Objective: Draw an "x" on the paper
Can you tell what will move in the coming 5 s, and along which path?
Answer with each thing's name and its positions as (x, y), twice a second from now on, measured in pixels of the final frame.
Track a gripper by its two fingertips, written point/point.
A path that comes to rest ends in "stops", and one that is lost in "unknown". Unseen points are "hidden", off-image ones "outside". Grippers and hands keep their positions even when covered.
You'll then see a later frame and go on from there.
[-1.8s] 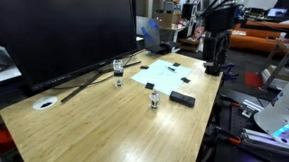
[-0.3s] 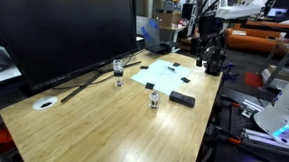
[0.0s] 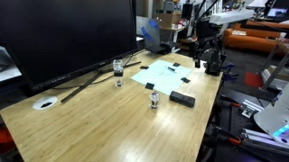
black and white marker: (173, 70) (173, 70) (173, 70) (120, 70) (139, 70) (173, 70) stops
gripper: (215, 62)/(199, 67) (215, 61)/(198, 67) (208, 58)/(191, 62) (193, 58)/(178, 62) (189, 59)/(174, 63) (189, 59)/(174, 64) (189, 63)/(175, 67) (183, 62)/(172, 67) (183, 63)/(171, 68) (184, 63)/(172, 68) (183, 62)/(174, 67)

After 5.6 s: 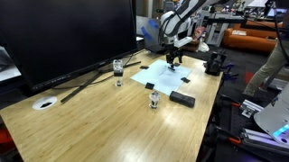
gripper: (180, 63)/(173, 68) (180, 64)/(173, 69) (177, 65)/(170, 70) (175, 66)/(168, 70) (175, 66)/(168, 70) (175, 67)/(169, 70) (175, 67)/(170, 70) (174, 67)/(169, 70) (173, 69)/(171, 71) (174, 70)/(173, 71) (177, 66)/(176, 67)

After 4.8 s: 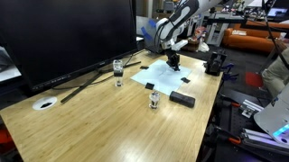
black and white marker: (176, 69) (174, 65) (172, 65) (171, 66) (169, 67) (165, 66) (162, 64) (160, 65) (159, 63) (160, 66) (161, 67)
gripper: (178, 69)/(176, 70) (176, 64)/(175, 65) (176, 66)/(176, 67) (173, 64)/(173, 66) (172, 68)/(173, 70) (167, 64)/(167, 66) (165, 64)/(165, 65) (163, 64)/(163, 66) (162, 63)/(162, 64) (163, 65)/(163, 67) (163, 67)/(163, 68)

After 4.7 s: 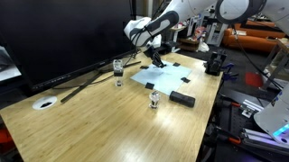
black and white marker: (160, 66) (161, 68) (163, 68) (164, 69) (165, 70) (166, 70) (167, 69) (167, 68) (165, 69) stops
gripper: (163, 66)/(163, 67) (164, 67)/(164, 69) (165, 68)/(166, 69) (165, 69)/(165, 70) (167, 69)/(167, 70) (169, 69)/(169, 71) (170, 69)/(170, 70) (169, 67)/(169, 69) stops

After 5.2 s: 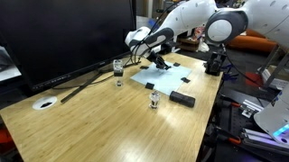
black and white marker: (165, 69) (165, 69) (166, 69) (165, 69) (160, 63) (160, 65) (163, 70) (166, 74) (167, 76) (169, 79) (169, 82)
gripper: (168, 68)/(168, 69) (168, 68)/(168, 70) (169, 68)/(169, 70) (168, 68)/(168, 69) (163, 63)/(163, 65) (162, 64)/(161, 66) (165, 70)/(166, 72) (168, 74)/(169, 76) (169, 76)/(170, 77) (170, 78)/(172, 79) (170, 80)/(172, 81)

